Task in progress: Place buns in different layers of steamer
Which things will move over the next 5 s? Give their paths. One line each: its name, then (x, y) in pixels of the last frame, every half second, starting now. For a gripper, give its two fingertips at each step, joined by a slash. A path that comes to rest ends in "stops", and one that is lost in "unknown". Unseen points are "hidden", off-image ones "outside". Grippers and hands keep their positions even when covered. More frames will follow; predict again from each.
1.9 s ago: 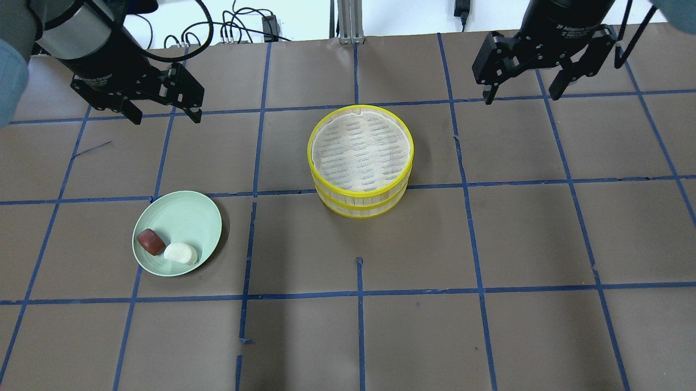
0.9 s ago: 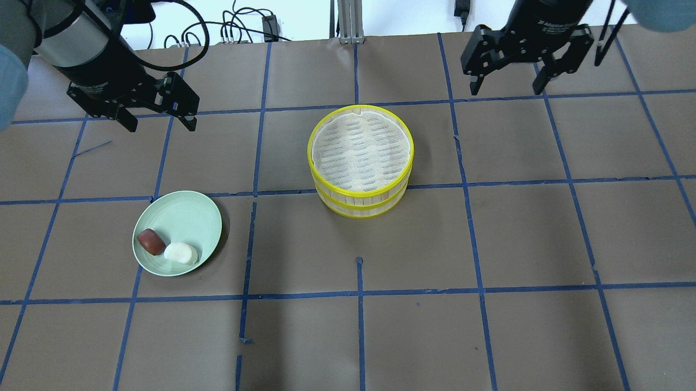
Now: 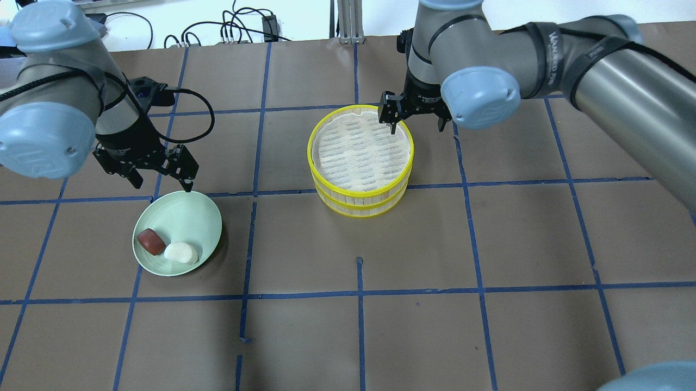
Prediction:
yellow-rimmed steamer layer with white liner: (361, 155) (361, 155) (363, 158) (415, 152) (452, 149) (481, 148) (503, 147) (502, 147) (500, 148) (482, 143) (455, 141)
white bun: (181, 253) (181, 253) (181, 253) (181, 253) (180, 246) (180, 238) (195, 224) (265, 188) (335, 153) (335, 165) (329, 178)
robot's left gripper: (148, 205)/(191, 207) (165, 231)/(204, 233) (163, 239)/(202, 242) (167, 246)/(204, 249) (173, 251)/(203, 254) (183, 247)/(190, 248) (182, 197)/(189, 197) (245, 145)/(249, 145) (336, 143)/(339, 142) (322, 143)/(348, 137) (242, 134)/(283, 138)
robot's right gripper: (391, 140)/(431, 139) (397, 155)/(418, 154) (411, 153)/(414, 153) (460, 142)/(464, 142) (545, 131)/(549, 130) (556, 129)/(560, 128) (555, 130)/(559, 129) (554, 131)/(559, 130) (553, 131)/(557, 131) (550, 131)/(555, 130) (499, 124)/(504, 123)

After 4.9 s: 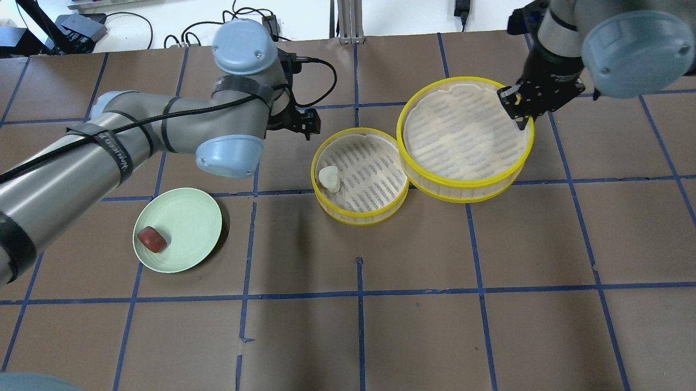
yellow-rimmed steamer layer with white liner: (465, 139) (403, 148) (355, 155) (353, 156) (355, 159) (358, 160) stops
reddish-brown bun: (151, 241) (151, 241) (151, 241) (153, 241) (159, 235) (173, 205) (187, 175) (225, 159) (276, 152) (327, 144) (347, 140)
robot's left gripper: (261, 135)/(301, 136) (164, 170)/(205, 177) (133, 221)/(173, 224) (135, 234)/(174, 237) (146, 237)/(165, 238) (153, 210)/(157, 210) (173, 168)/(178, 169) (214, 146)/(218, 145) (273, 126)/(276, 125) (334, 128)/(342, 125) (318, 125)/(357, 110)
robot's right gripper: (515, 125)/(519, 125) (430, 136)/(434, 136) (406, 150)/(410, 150) (403, 151)/(406, 151) (405, 153)/(408, 153) (406, 157)/(410, 157) (411, 155)/(415, 155) (409, 159)/(418, 158) (427, 126)/(465, 125) (473, 103)/(530, 100) (483, 108)/(543, 104)

